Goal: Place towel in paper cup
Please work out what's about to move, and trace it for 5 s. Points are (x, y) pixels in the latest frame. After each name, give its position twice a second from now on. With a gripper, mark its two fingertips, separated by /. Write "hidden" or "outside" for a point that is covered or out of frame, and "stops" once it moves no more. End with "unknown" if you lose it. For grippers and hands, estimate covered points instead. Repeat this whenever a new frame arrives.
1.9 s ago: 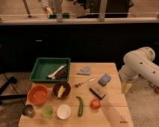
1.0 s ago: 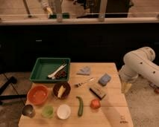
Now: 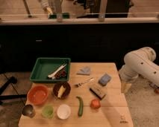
robot's right gripper: (123, 93)/(118, 75) (110, 85)/(106, 67) (95, 75)/(93, 58) (93, 74)/(90, 57) (92, 75)/(90, 59) (91, 83)/(91, 66) (90, 82)/(92, 67) (90, 82)/(92, 67) (88, 82)/(90, 67) (87, 82)/(89, 68) (86, 81)/(88, 67)

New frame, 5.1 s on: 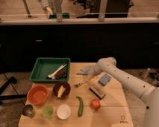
light blue towel: (84, 71) (84, 71) (84, 71) (84, 71) (84, 71) (84, 71) (84, 71) (84, 71) (83, 69) (81, 68) (79, 69)
robot's right gripper: (86, 81)/(88, 67) (84, 79)/(85, 66) (84, 79)/(86, 66) (85, 80)/(88, 67) (85, 78)/(88, 65) (84, 77)/(87, 64) (84, 75)/(85, 66) (84, 71)/(84, 70) (84, 70)/(84, 70) (82, 69)/(82, 68) (80, 70)/(80, 69)

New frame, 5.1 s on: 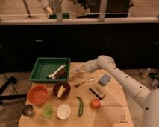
light blue towel: (79, 69) (78, 73) (77, 79) (77, 80) (75, 81) (72, 84) (70, 89) (68, 94) (68, 95) (67, 96) (63, 100)
robot's right gripper: (80, 70)/(80, 69) (79, 73)/(79, 72) (79, 78)/(79, 77) (79, 79)/(79, 78) (76, 80)/(76, 79) (74, 83)/(73, 82) (73, 88)/(73, 87) (72, 94)/(71, 93) (72, 95)/(71, 94) (70, 96)/(69, 95) (67, 99)/(67, 98)

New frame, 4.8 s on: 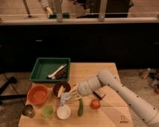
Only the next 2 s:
light blue towel: (65, 98) (62, 102) (62, 107) (63, 110) (63, 110)
robot's right gripper: (69, 97)/(68, 96) (66, 101)/(65, 100) (67, 107)/(66, 106) (67, 108)/(67, 107) (67, 109)/(66, 108)

